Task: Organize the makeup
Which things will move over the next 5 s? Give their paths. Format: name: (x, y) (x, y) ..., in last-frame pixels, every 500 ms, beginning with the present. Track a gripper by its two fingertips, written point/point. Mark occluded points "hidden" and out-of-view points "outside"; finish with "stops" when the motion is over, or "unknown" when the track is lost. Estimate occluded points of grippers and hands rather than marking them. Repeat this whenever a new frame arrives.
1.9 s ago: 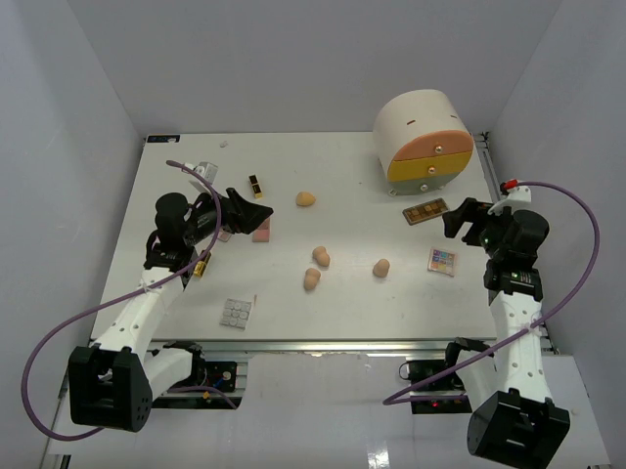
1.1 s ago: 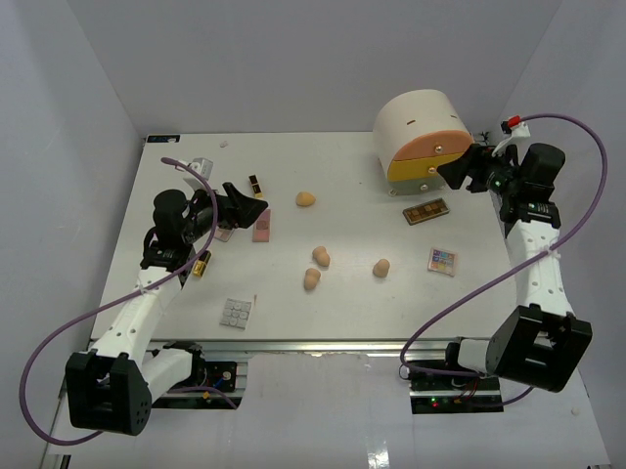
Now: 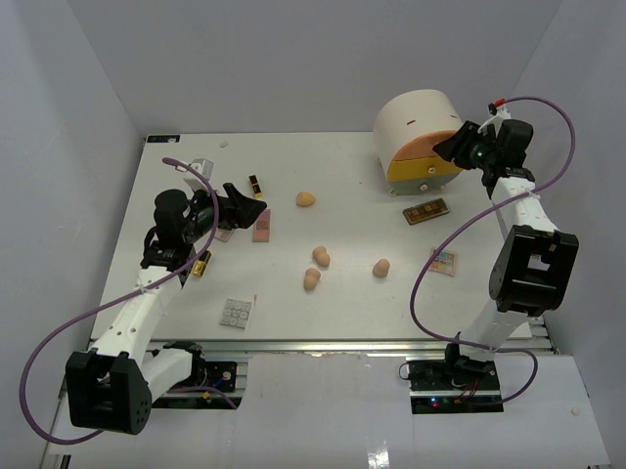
orange drawer: (429, 140) (431, 145) (436, 158) (437, 162) stops
tan teardrop makeup sponge: (305, 199) (305, 199) (305, 199) (305, 199) (305, 199) (305, 199) (305, 199) (305, 199) (342, 175) (384, 147) (423, 133)
robot's left gripper: (243, 201)/(265, 203) (243, 202)/(265, 203) (243, 202)/(265, 204) (243, 203)/(266, 204) (245, 204)/(267, 206) (264, 210)/(284, 211) (295, 207)/(310, 207) (294, 195)/(308, 194) (302, 196)/(303, 196) (339, 165)/(339, 165) (419, 129)/(419, 129)
robot's right gripper: (434, 147)/(444, 151) (435, 152)/(441, 154) (441, 174)/(446, 176) (444, 180)/(449, 182) (438, 179)/(460, 184) (417, 229)/(436, 217) (414, 243)/(430, 223) (414, 243)/(430, 222) (414, 243)/(431, 223) (414, 243)/(432, 222) (417, 242)/(436, 221)

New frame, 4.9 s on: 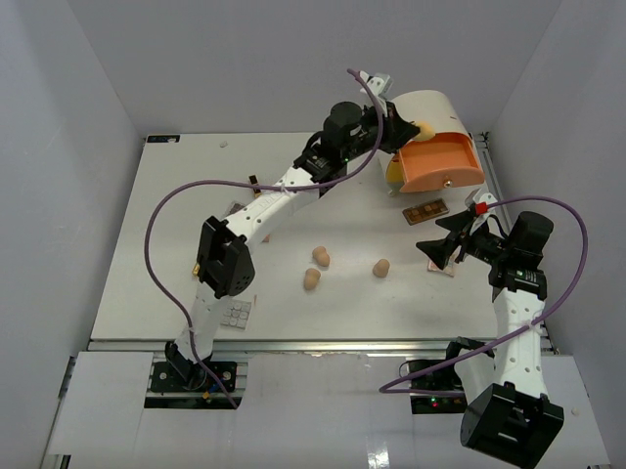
tan teardrop makeup sponge: (423, 130) (423, 156) hidden (433, 169) (425, 172) (420, 174) hidden hidden (420, 174) stops
beige egg-shaped makeup sponge: (381, 268) (381, 268) (381, 268) (381, 268) (381, 268) (381, 268) (378, 248) (417, 175) hidden hidden (463, 164)
robot's left gripper: (419, 129)/(419, 129) (426, 147)/(431, 148) (419, 143)/(435, 148) (350, 147)/(377, 164) (269, 221)/(296, 236) (264, 218)/(292, 234) (265, 219)/(293, 234) (266, 220)/(294, 236) (268, 221)/(295, 237) (272, 224)/(298, 241) (284, 237)/(307, 252)
robot's right gripper: (417, 242)/(436, 221) (417, 242)/(436, 221) (417, 242)/(436, 221) (390, 263)/(402, 234) (376, 275)/(389, 250) (381, 269)/(386, 259) (380, 254)/(381, 253) (427, 162)/(428, 162) (447, 152)/(457, 149) (425, 161)/(459, 147) (389, 251)/(402, 222)

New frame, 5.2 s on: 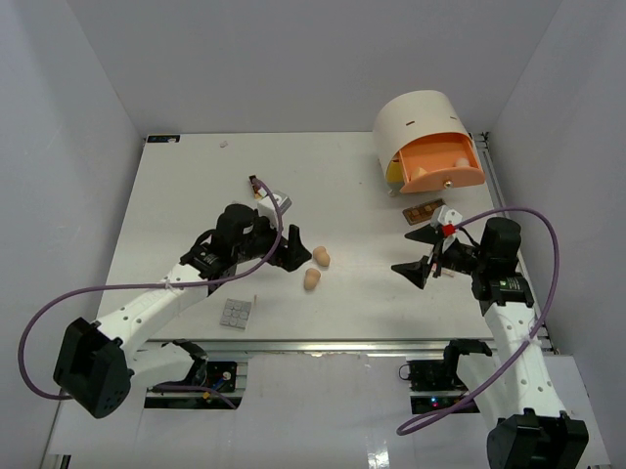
beige gourd-shaped makeup sponge: (321, 256) (321, 256) (321, 256) (321, 256) (323, 256) (335, 251) (359, 235) (377, 228) (377, 225) (398, 185) (425, 151)
robot's left gripper: (288, 242)/(311, 254) (292, 242)/(316, 249) (290, 249)/(312, 254) (297, 246)/(318, 251) (312, 251)/(324, 254) (332, 248)/(334, 248) (359, 231)/(360, 231) (372, 226)/(373, 226) (372, 224)/(373, 225) (351, 208)/(369, 214) (302, 213)/(325, 225)
robot's right gripper: (391, 264)/(404, 235) (396, 259)/(412, 228) (397, 256)/(415, 226) (398, 255)/(416, 226) (398, 255)/(416, 226) (394, 258)/(409, 232) (378, 243)/(391, 227) (373, 238)/(385, 229) (376, 233)/(378, 232) (385, 216)/(386, 215) (427, 158)/(428, 158)

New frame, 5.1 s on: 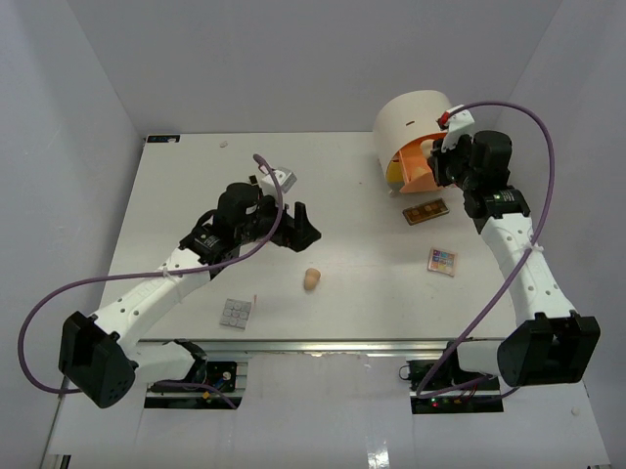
beige gourd-shaped makeup sponge: (428, 149) hidden hidden (441, 166) stops
beige gourd-shaped makeup sponge: (312, 279) (312, 279) (312, 279) (314, 278) (336, 250) (397, 154) (413, 150) (420, 153) (427, 156) (432, 157) (432, 157)
robot's left gripper: (297, 222)/(320, 234) (284, 236)/(308, 249) (288, 248)/(310, 257) (304, 275)/(319, 279) (331, 260)/(331, 260) (404, 146)/(404, 146) (412, 153)/(416, 154) (417, 152)/(429, 157) (414, 151)/(432, 157) (367, 158)/(391, 172) (290, 209)/(317, 226)
robot's right gripper: (429, 160)/(430, 160) (431, 163)/(452, 157) (401, 193)/(427, 166) (394, 250)/(409, 221) (404, 235)/(420, 217) (434, 214)/(438, 212) (433, 214)/(436, 212) (433, 214)/(437, 212) (434, 215)/(438, 212) (434, 215)/(438, 214) (451, 204)/(452, 204)

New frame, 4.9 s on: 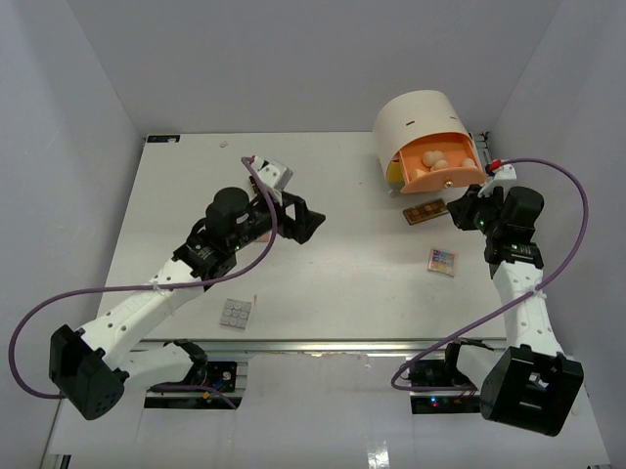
orange drawer: (439, 163) (439, 163) (437, 158) (431, 145) (427, 139) stops
yellow drawer: (425, 160) (425, 160) (425, 160) (425, 160) (423, 159) (423, 159) (423, 159) (423, 159) (423, 159) (430, 173) (432, 180)
robot's left gripper: (297, 197)/(324, 214) (279, 207)/(307, 223) (275, 206)/(304, 221) stops
robot's right gripper: (449, 204)/(451, 204) (455, 198)/(455, 198) (450, 179)/(450, 179) (437, 160)/(437, 160) (430, 156)/(432, 157) (423, 165)/(433, 165) (423, 171)/(433, 172) (423, 169)/(432, 171) (426, 165)/(431, 166) (432, 186)/(437, 187) (433, 196)/(441, 198)

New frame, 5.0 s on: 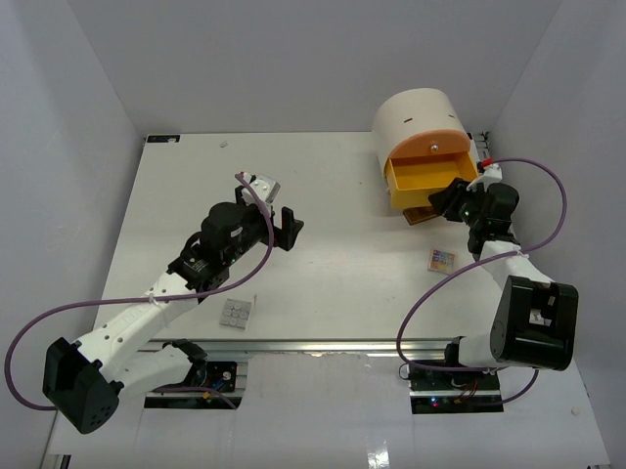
colorful square eyeshadow palette: (442, 262) (442, 262) (442, 262) (442, 262) (442, 262) (442, 262) (442, 264) (438, 268) (437, 257) (437, 215) (437, 174)
robot's left gripper: (273, 206)/(302, 221) (275, 208)/(304, 223) (280, 210)/(307, 228) (282, 212)/(308, 229) (282, 212)/(308, 230) (282, 213)/(309, 230) (282, 213)/(309, 230) (282, 213)/(309, 230) (282, 212)/(308, 230) (279, 211)/(306, 227) (276, 227)/(303, 241)
robot's right gripper: (430, 196)/(443, 198) (431, 202)/(457, 199) (436, 242)/(452, 221) (443, 264)/(449, 237) (441, 270)/(446, 244) (439, 272)/(442, 247) (435, 276)/(439, 253) (433, 278)/(437, 258) (428, 274)/(434, 253) (420, 217)/(433, 194) (424, 174)/(449, 164)

